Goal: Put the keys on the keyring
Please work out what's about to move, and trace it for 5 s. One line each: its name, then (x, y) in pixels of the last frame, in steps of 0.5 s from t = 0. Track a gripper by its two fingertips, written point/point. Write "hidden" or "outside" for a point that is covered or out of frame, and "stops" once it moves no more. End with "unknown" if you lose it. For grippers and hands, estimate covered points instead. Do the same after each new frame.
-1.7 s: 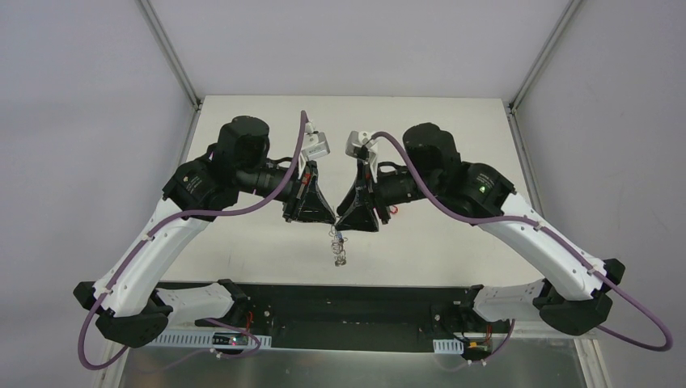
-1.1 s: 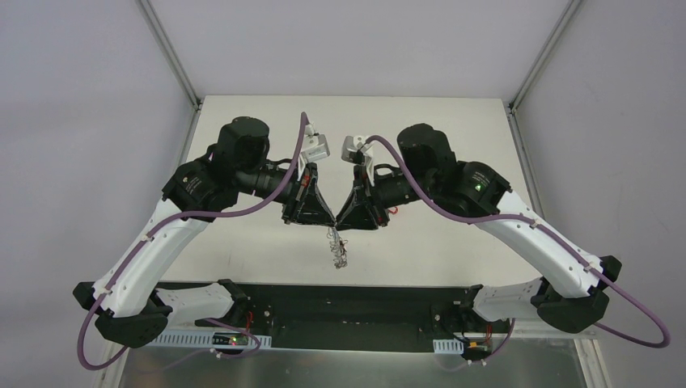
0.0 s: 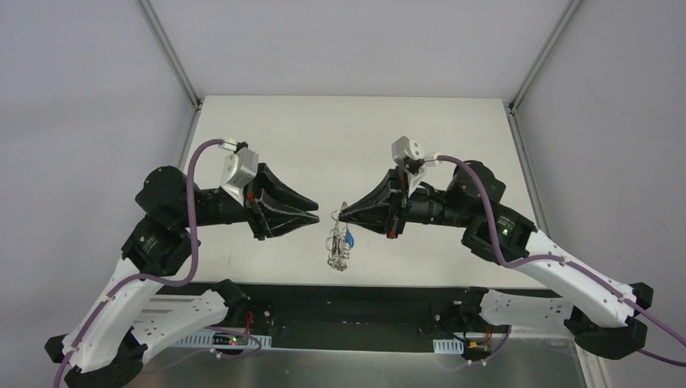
metal keyring plate with rings: (339, 238) (336, 228) (334, 221) (331, 221) (327, 218) (329, 222) (331, 226) (332, 228) (331, 225) (328, 217) (324, 215)
key with blue tag: (348, 237) (344, 230) (341, 225) (339, 225) (332, 220) (334, 225) (336, 227) (336, 227) (334, 226) (331, 217) (328, 210)
robot's left gripper: (320, 206)/(321, 215) (330, 196)/(330, 205) (328, 197)/(329, 206) (327, 196)/(327, 205) (328, 198)/(327, 204) (328, 198)/(328, 204) (329, 201)/(329, 202) (330, 206)/(330, 207) (332, 211)/(332, 212) (330, 207)/(330, 208) (320, 197)/(320, 198)
robot's right gripper: (339, 214)/(339, 214) (332, 207)/(332, 207) (335, 197)/(335, 197) (333, 197)/(333, 197) (329, 199)/(329, 199) (329, 200)/(329, 200) (330, 202)/(330, 202) (333, 206)/(333, 206) (340, 218)/(341, 207) (354, 207)/(362, 194) (393, 191)/(406, 189)

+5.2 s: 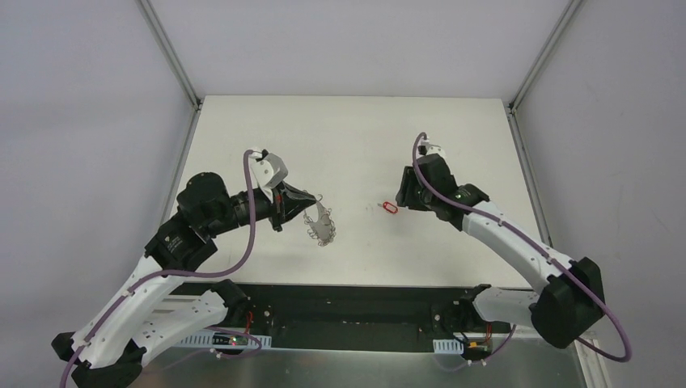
key with red tag: (387, 207) (387, 207) (384, 210) (379, 215) stops
robot's right gripper: (398, 197)/(411, 199) (392, 208)/(405, 213) (390, 205)/(391, 205) (389, 196)/(389, 196) (394, 207)/(405, 208) (376, 216)/(387, 218) (369, 214)/(381, 217) (373, 220)/(381, 222) (377, 220)/(380, 221) (381, 219)/(382, 219) (379, 206)/(379, 206)

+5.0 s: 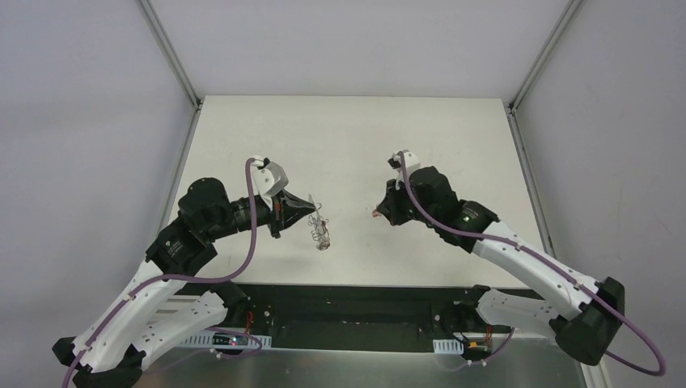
key with red tag: (376, 213) (369, 224) (353, 230) (338, 220) (329, 217) (325, 216) (322, 217) (319, 218) stops
robot's right gripper: (378, 208)/(378, 207) (370, 222)/(370, 221) (355, 222)/(355, 222) (339, 214)/(339, 214) (330, 209)/(330, 209) (324, 204)/(324, 204) (321, 202)/(321, 202) (319, 203)/(320, 199) (322, 207)/(325, 199) (326, 220)/(327, 209) (317, 216)/(318, 204)

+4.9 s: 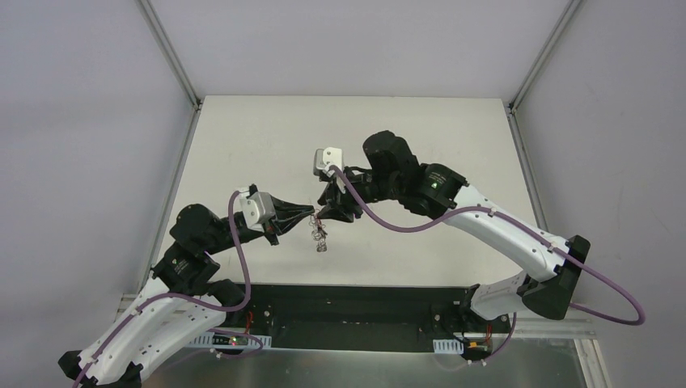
metal keyring plate with rings: (317, 226) (315, 228) (322, 229) (332, 241) (336, 244) (334, 242) (332, 241) (329, 243) (324, 242) (326, 237) (326, 233)
key with red tag: (320, 223) (320, 223) (326, 226) (335, 235) (339, 239) (338, 239) (337, 239) (333, 237) (329, 235) (331, 233) (331, 229)
robot's left gripper: (315, 207)/(315, 208) (313, 208)/(314, 209) (312, 206)/(314, 212) (320, 206)/(323, 216) (327, 220)/(329, 228) (330, 221)/(331, 230) (331, 226)/(332, 229) (330, 228)/(330, 229) (324, 227)/(324, 228) (326, 221)/(326, 222) (327, 217)/(327, 218)
robot's right gripper: (318, 215)/(318, 204) (316, 211)/(316, 211) (322, 210)/(322, 210) (332, 229)/(332, 229) (337, 227)/(337, 227) (336, 226)/(336, 226) (332, 222)/(332, 222) (330, 223)/(330, 223) (336, 231)/(337, 217) (330, 228)/(330, 211) (327, 222)/(327, 217)

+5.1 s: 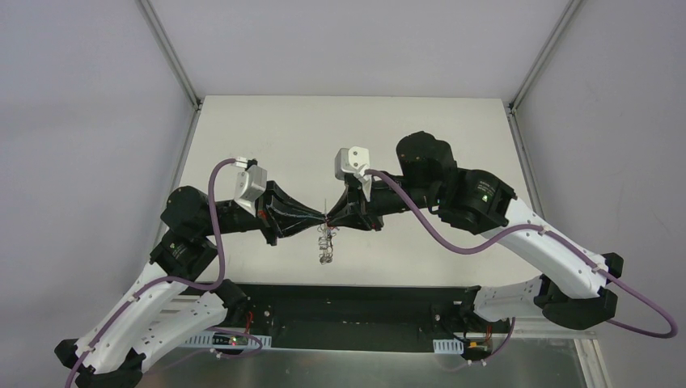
metal keyring plate with rings: (326, 233) (327, 235) (325, 234) (323, 248) (320, 253) (321, 256) (319, 256) (318, 249) (313, 241) (312, 234) (314, 230)
key with blue tag: hidden hidden hidden hidden hidden hidden hidden (324, 249) (318, 244) (315, 237) (319, 233)
key with red tag: (330, 228) (332, 232) (331, 235) (333, 246) (333, 252) (332, 255) (331, 255) (324, 245) (324, 234) (319, 228) (318, 227)
robot's left gripper: (327, 217)/(327, 218) (327, 217)/(327, 218) (324, 219)/(324, 228) (322, 224)/(322, 235) (322, 226)/(322, 237) (324, 227)/(323, 236) (324, 235)/(324, 236) (322, 232)/(321, 233) (317, 220)/(317, 221) (315, 211)/(315, 212) (316, 208)/(316, 209)
robot's right gripper: (327, 222)/(327, 217) (327, 220)/(327, 219) (326, 219)/(326, 219) (327, 230)/(327, 229) (327, 236)/(327, 236) (324, 238)/(324, 238) (324, 238)/(324, 238) (324, 241)/(324, 232) (336, 235)/(336, 216) (322, 230)/(324, 210) (311, 219)/(316, 204)

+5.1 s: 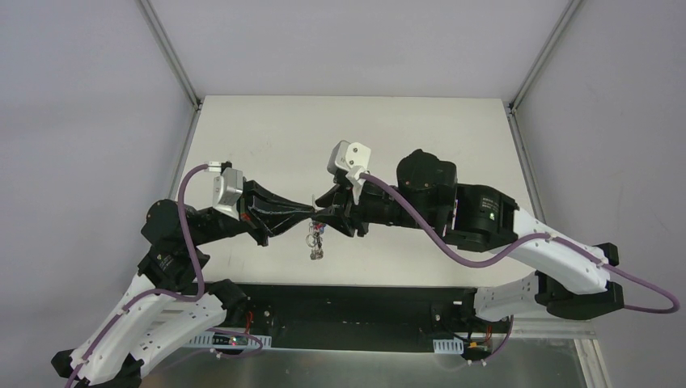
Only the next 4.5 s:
metal keyring plate with rings: (315, 228) (318, 229) (319, 230) (317, 232) (310, 231) (308, 232) (308, 235) stops
robot's right gripper: (311, 214)/(315, 203) (316, 209)/(320, 200) (321, 210)/(323, 204) (321, 211)/(321, 211) (316, 220)/(318, 214) (320, 234)/(323, 218) (319, 237)/(320, 222) (311, 235)/(312, 222) (307, 225)/(308, 218) (306, 226)/(307, 220)

